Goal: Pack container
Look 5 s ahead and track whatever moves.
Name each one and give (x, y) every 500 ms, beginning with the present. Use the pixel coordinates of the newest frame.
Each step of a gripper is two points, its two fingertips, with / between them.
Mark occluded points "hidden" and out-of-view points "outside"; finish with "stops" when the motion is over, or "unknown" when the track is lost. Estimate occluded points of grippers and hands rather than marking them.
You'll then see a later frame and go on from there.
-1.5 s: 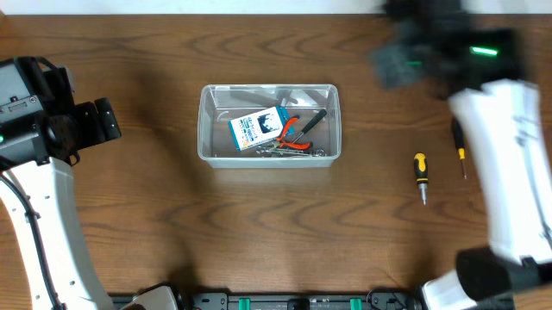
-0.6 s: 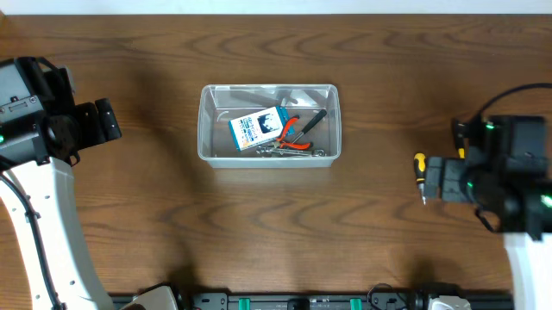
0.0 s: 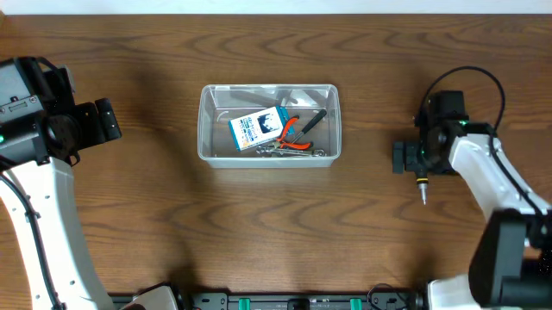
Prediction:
stubby yellow and black screwdriver: (421, 176) (420, 176) (419, 176) (417, 176) (411, 177) (411, 177) (413, 171) (377, 127) (326, 128) (279, 150) (280, 155)
robot's right gripper: (398, 164)/(439, 166) (394, 170)/(433, 171) (391, 168)/(430, 169) (397, 168)/(424, 169) (404, 169)/(416, 169) (405, 168)/(416, 169) (406, 170)/(416, 171) (373, 109)/(384, 104) (282, 133)/(284, 122) (282, 157)/(283, 148) (281, 145)/(292, 111)

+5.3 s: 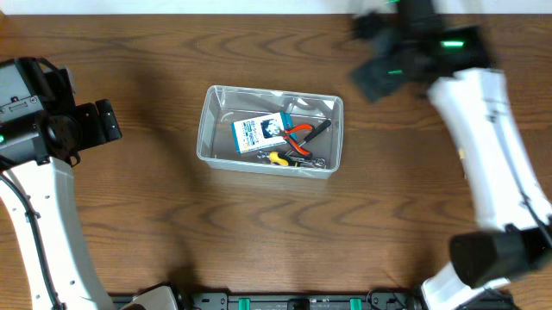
slim black and yellow screwdriver: (460, 146) (460, 146) (460, 146) (460, 146) (460, 146) (460, 146) (460, 146) (423, 122) (379, 85) hidden (295, 137)
robot's right gripper: (371, 81)/(412, 54) (476, 116)/(525, 114) (449, 139)/(489, 138) (443, 145)/(480, 143) (447, 144)/(475, 143) (457, 144)/(461, 143) (457, 143)/(461, 143) (429, 115)/(432, 115) (309, 95)/(310, 91) (286, 131)/(286, 128) (286, 142)/(287, 124)

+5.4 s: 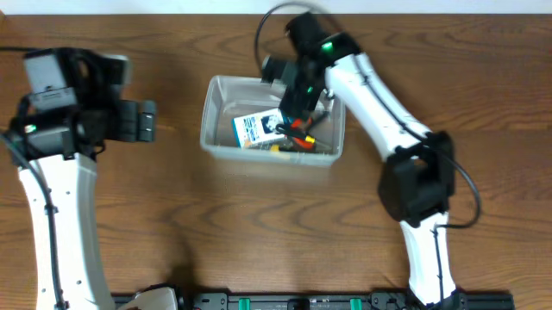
stubby yellow and black screwdriver: (279, 149) (283, 140) (286, 132) stops
slim black and yellow screwdriver: (300, 136) (315, 123) (330, 109) stops
clear plastic container: (273, 121) (275, 113) (276, 105) stops
blue and white box: (261, 127) (263, 120) (264, 113) stops
red-handled pliers: (297, 133) (298, 124) (299, 115) stops
robot's left gripper: (103, 104)/(153, 113) (150, 94)/(189, 121) (137, 88)/(185, 112) (163, 146)/(209, 172) (146, 179)/(198, 194) (143, 180)/(195, 193) stops
robot's right gripper: (288, 111)/(302, 77) (388, 46)/(428, 29) (420, 61)/(467, 52) (414, 114)/(467, 107) (392, 190)/(442, 180) (392, 190)/(442, 181) (396, 197)/(446, 188) (408, 170)/(462, 164) (394, 175)/(442, 170) stops

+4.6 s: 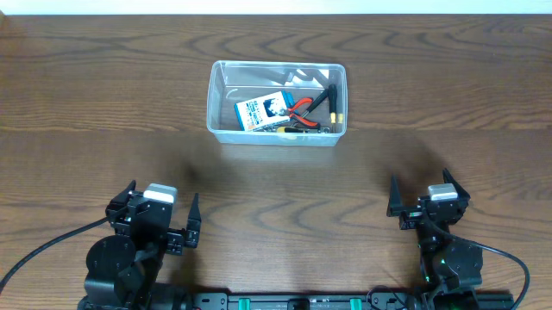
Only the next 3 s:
robot's left gripper: (143, 180)/(195, 193) (146, 189)/(196, 202) (152, 169)/(203, 179) (144, 170)/(193, 172) (148, 175)/(193, 173) stops

